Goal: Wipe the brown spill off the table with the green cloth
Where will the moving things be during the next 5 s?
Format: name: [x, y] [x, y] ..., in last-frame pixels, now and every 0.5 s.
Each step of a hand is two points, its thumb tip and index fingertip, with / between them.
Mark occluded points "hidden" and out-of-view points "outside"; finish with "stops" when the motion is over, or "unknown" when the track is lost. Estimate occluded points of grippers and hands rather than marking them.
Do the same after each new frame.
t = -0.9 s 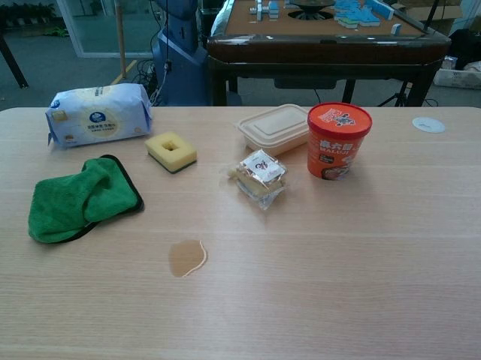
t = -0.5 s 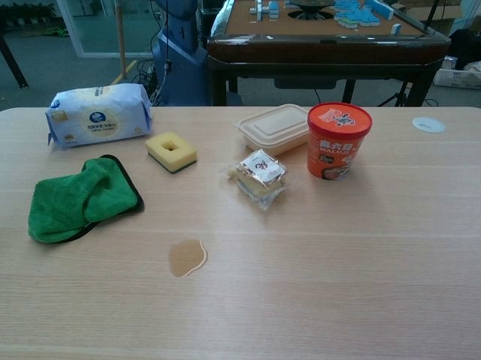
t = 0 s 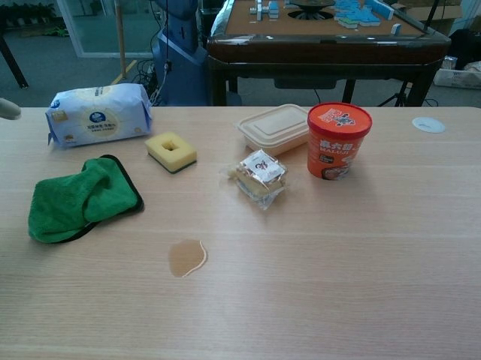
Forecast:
green cloth: [84, 200] [84, 200] [84, 200] [84, 201] [81, 210] [104, 227] [144, 254] [177, 275] [150, 249] [132, 238] [168, 279]
five-fingered robot hand: [0, 196]/[20, 115] [44, 202]/[95, 131] [52, 212]/[100, 151] [60, 219]/[100, 170] [73, 222]/[83, 186] [99, 227]/[99, 195] [139, 262]/[141, 221] [173, 287]/[176, 246] [145, 258]/[147, 220] [129, 248]/[127, 212] [163, 297]/[163, 255]

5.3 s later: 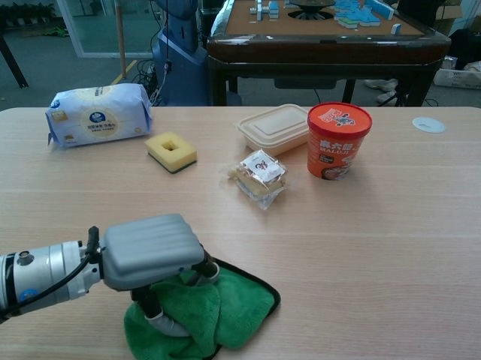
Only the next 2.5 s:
green cloth: [197, 310] [208, 289] [168, 229] [129, 192] [123, 193] [123, 193]
five-fingered robot hand: [190, 335]/[192, 288] [205, 293]/[204, 254] [164, 228]/[158, 198] [118, 172]/[116, 139] [88, 151]/[94, 98] [56, 140]/[59, 77]

